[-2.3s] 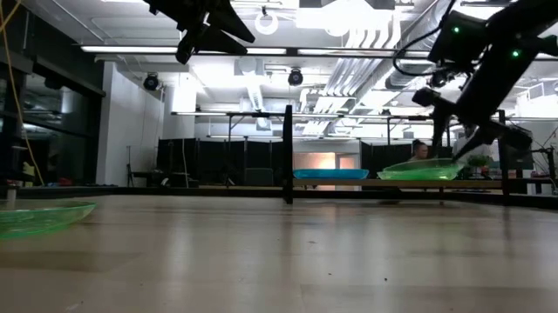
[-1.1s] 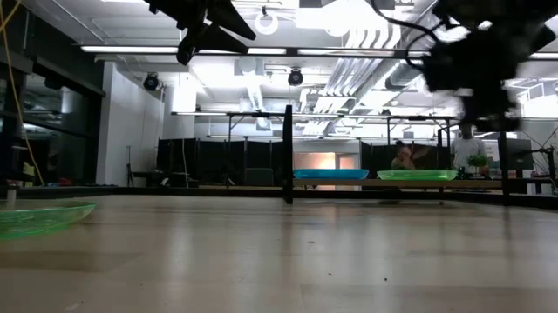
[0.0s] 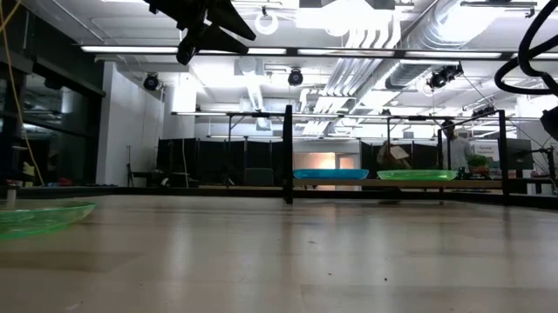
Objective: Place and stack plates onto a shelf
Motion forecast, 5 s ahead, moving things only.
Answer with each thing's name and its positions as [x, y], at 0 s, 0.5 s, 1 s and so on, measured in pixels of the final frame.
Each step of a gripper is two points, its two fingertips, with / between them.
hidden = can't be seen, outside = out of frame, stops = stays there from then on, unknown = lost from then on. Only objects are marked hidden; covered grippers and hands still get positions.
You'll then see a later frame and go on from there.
translucent blue plate: hidden hidden [546, 67] [438, 97] [357, 126] [342, 143] [329, 159] [330, 165] [330, 173] stops
robot's left gripper: [248, 51]/[254, 40] [248, 51]/[254, 40] [245, 44]/[251, 34] [237, 34]/[243, 23] [237, 33]/[243, 22] [244, 13]/[249, 1] [244, 13]/[249, 0] [244, 13]/[249, 1] [244, 14]/[249, 1] [244, 14]/[249, 1] [239, 16]/outside
robot's right gripper: outside outside outside [507, 100]/[507, 100] [395, 130]/[395, 130] [377, 144]/[377, 144] [359, 152]/[360, 152] [347, 147]/[363, 160] [361, 128]/[377, 142] [361, 105]/[375, 121] [367, 111]/[382, 126]

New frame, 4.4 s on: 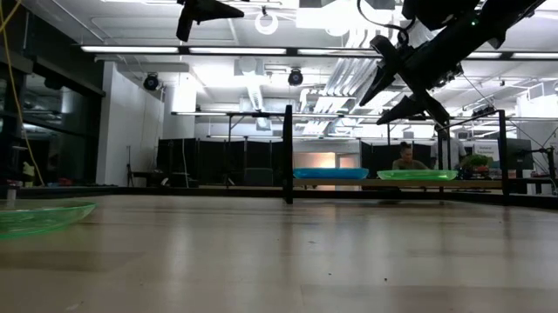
translucent green plate: [28, 219] [28, 219] [28, 219] [50, 221] [171, 218] [297, 214] [333, 214] [333, 214] [333, 214] [338, 214] [343, 214]
robot's left gripper: [244, 14]/[249, 1] [247, 6]/outside [82, 94]/[81, 89] outside [233, 214]/[233, 214] [378, 191]/[378, 191] [372, 92]/[372, 92] [283, 35]/[283, 35] [261, 32]/[261, 32] [260, 32]/[260, 32] [256, 27]/[256, 27]
robot's right gripper: [361, 106]/[376, 122] [363, 106]/[378, 123] [373, 117]/[389, 132] [376, 121]/[392, 135] [381, 90]/[394, 108] [394, 59]/[405, 80] [405, 70]/[417, 92] [424, 130]/[443, 155] [391, 193]/[416, 217] [390, 223]/[395, 227] [447, 180]/[447, 180]

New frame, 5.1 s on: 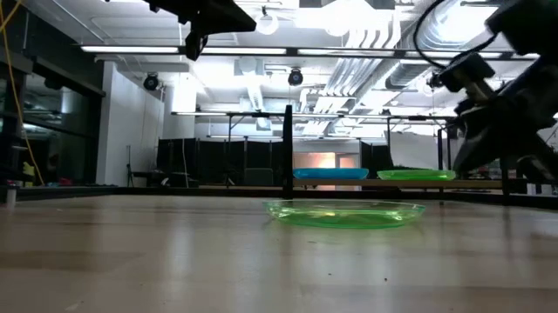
translucent green plate: [344, 214] [337, 214] [330, 214] [317, 213] [357, 163] [395, 138] [416, 153] [416, 168] [419, 173] stops
robot's left gripper: [255, 28]/[255, 28] [255, 30]/[255, 30] [255, 30]/[255, 30] [255, 32]/[255, 32] [255, 31]/[255, 31] [255, 32]/[255, 32] [255, 32]/[255, 32] [255, 32]/[255, 32] [255, 32]/[255, 32] [255, 31]/[255, 31] [261, 11]/[261, 11]
robot's right gripper: [454, 173]/[454, 173] [431, 172]/[438, 180] [369, 205]/[393, 227] [373, 217]/[374, 217] [416, 153]/[416, 153] [432, 135]/[432, 135] [456, 155]/[456, 155] [450, 159]/[452, 160] [447, 163]/[465, 171] [413, 119]/[427, 126] [382, 49]/[388, 58]

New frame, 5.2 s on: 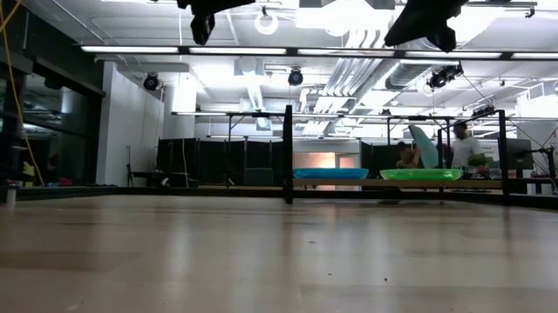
robot's left gripper: outside [197, 22]/[197, 22] [154, 38]/[154, 38] [143, 56]/[143, 56] [144, 66]/[144, 66] stops
robot's right gripper: [386, 44]/[386, 45] [387, 28]/[387, 28] [386, 26]/[386, 26] [395, 21]/[395, 21] [417, 27]/[417, 27] [436, 65]/[436, 65] [438, 80]/[438, 80] stops

